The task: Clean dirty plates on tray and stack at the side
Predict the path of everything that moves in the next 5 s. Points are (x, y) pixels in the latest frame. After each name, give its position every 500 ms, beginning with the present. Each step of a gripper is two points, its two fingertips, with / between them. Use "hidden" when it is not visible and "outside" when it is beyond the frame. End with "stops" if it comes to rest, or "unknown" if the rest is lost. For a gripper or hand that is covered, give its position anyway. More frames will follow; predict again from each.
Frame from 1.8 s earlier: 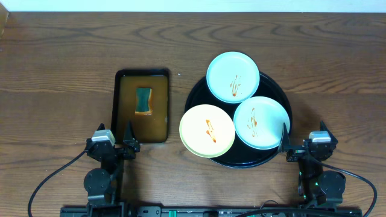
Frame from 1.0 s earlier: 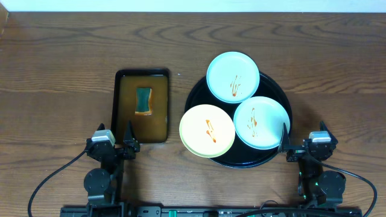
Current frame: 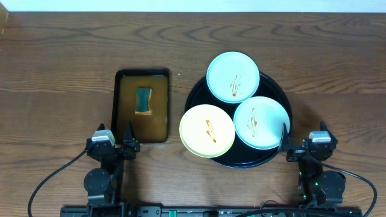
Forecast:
light blue plate: (233, 77) (233, 77) (233, 77) (233, 77) (233, 77) (233, 77) (233, 77) (233, 77) (233, 77) (233, 77) (227, 67)
robot's left gripper: (104, 126)/(128, 122) (104, 126)/(128, 123) (105, 122)/(129, 117) (103, 109)/(127, 102) (104, 96)/(128, 90) (123, 94)/(144, 90) (136, 103)/(147, 101) (141, 102)/(142, 102) (138, 104)/(139, 104) stops
robot's right gripper: (284, 124)/(319, 122) (284, 124)/(318, 122) (282, 124)/(316, 122) (281, 112)/(312, 112) (272, 109)/(301, 106) (265, 109)/(292, 106) (263, 111)/(289, 108) (263, 109)/(289, 106) (281, 103)/(292, 102) (276, 105)/(285, 103) (279, 109)/(279, 109)

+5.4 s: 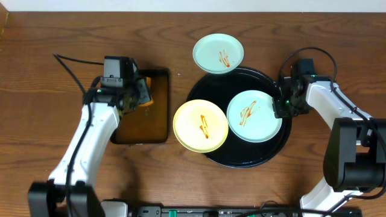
green and orange sponge: (144, 92) (207, 74) (248, 98) (251, 105) (243, 113) (243, 117) (242, 121) (248, 111) (254, 110) (245, 110) (216, 102)
yellow plate: (201, 126) (200, 125) (199, 125) (198, 125) (194, 124) stops
robot's left gripper: (141, 92)/(142, 92) (201, 73)/(202, 73) (249, 95)/(250, 95) (255, 103)/(256, 103) (235, 115)/(236, 114) (239, 106)/(240, 106) (241, 124)/(243, 124) (242, 106)/(243, 106) (253, 109)/(254, 109) (243, 105)/(244, 105) (226, 100)/(228, 100)

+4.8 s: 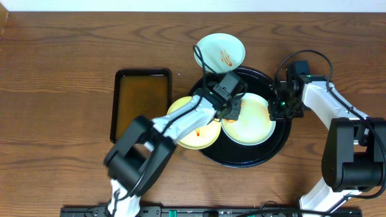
green and orange sponge: (233, 110) (192, 90) (144, 89) stops
light blue plate: (249, 119) (248, 119) (245, 118) (250, 107) (256, 96) (261, 87) (267, 84) (283, 84) (324, 100) (332, 104) (332, 104)
robot's left gripper: (229, 109)/(231, 109) (185, 89)/(187, 89) (139, 87)/(140, 87) stops
robot's right gripper: (273, 118)/(273, 118) (271, 115)/(271, 115) (269, 112)/(269, 112) (289, 96)/(289, 96) (288, 84)/(288, 84) (285, 77)/(285, 77) (283, 78)/(283, 78) (327, 81)/(327, 81) (371, 108)/(371, 108) (293, 94)/(304, 99) (225, 121)/(235, 120)

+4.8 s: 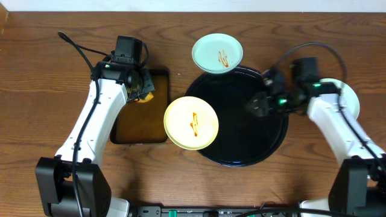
green and orange sponge: (144, 89) (144, 90) (144, 90) (153, 88) (184, 91) (226, 118) (232, 124) (235, 125) (237, 126) (236, 126) (230, 125)
yellow plate: (191, 123) (191, 123) (191, 127) (201, 127) (223, 119) (224, 120) stops
robot's left gripper: (139, 89)/(140, 88) (139, 89)/(140, 89) (139, 89)/(140, 89) (140, 89)/(141, 89) (188, 90)/(189, 90) (229, 117)/(230, 117) (231, 123)/(232, 123) (214, 106)/(215, 106) (235, 129)/(237, 129) (238, 127)/(239, 126) (222, 118)/(224, 117)
robot's right gripper: (243, 108)/(254, 107) (214, 130)/(222, 130) (212, 130)/(214, 130) (229, 119)/(229, 119) (249, 118)/(249, 118) (249, 120)/(249, 120) (251, 120)/(251, 120) stops

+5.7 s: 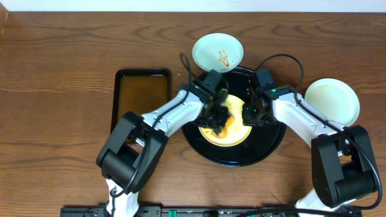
green and orange sponge: (221, 124) (228, 125) (236, 125) (240, 125) (234, 122) (232, 119) (211, 108) (187, 98) (159, 93) (145, 97) (145, 97)
yellow plate: (224, 120) (226, 120) (227, 120) (228, 119) (228, 118) (228, 118) (226, 115) (225, 113) (225, 112) (221, 111) (224, 104)
robot's left gripper: (222, 127)/(223, 127) (229, 131)/(230, 131) (235, 123)/(236, 123) (240, 124)/(241, 124) (229, 122)/(230, 121) (232, 120)/(233, 120) (201, 117)/(202, 116) (185, 93)/(186, 93) (150, 89)/(152, 89) (142, 97)/(144, 96) (142, 97)/(144, 96)
robot's right gripper: (251, 121)/(251, 121) (251, 121)/(251, 121) (254, 123)/(254, 123) (254, 123)/(254, 123) (254, 124)/(254, 124) (254, 124)/(254, 124) (252, 124)/(252, 124) (252, 118)/(252, 118) (248, 113)/(251, 114) (247, 112)/(247, 112) (248, 97)/(248, 97)

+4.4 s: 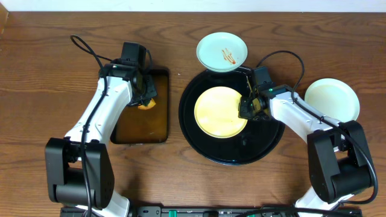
yellow plate: (221, 112) (221, 105) (233, 100) (242, 94) (255, 86) (321, 96) (385, 116) hidden (385, 121) stops
robot's right gripper: (246, 113)/(246, 113) (248, 97)/(248, 97) (260, 86)/(260, 86) (253, 77)/(253, 77) (256, 72)/(256, 72) (334, 71)/(334, 71) (337, 82)/(337, 82) (353, 101)/(365, 110) outside outside outside

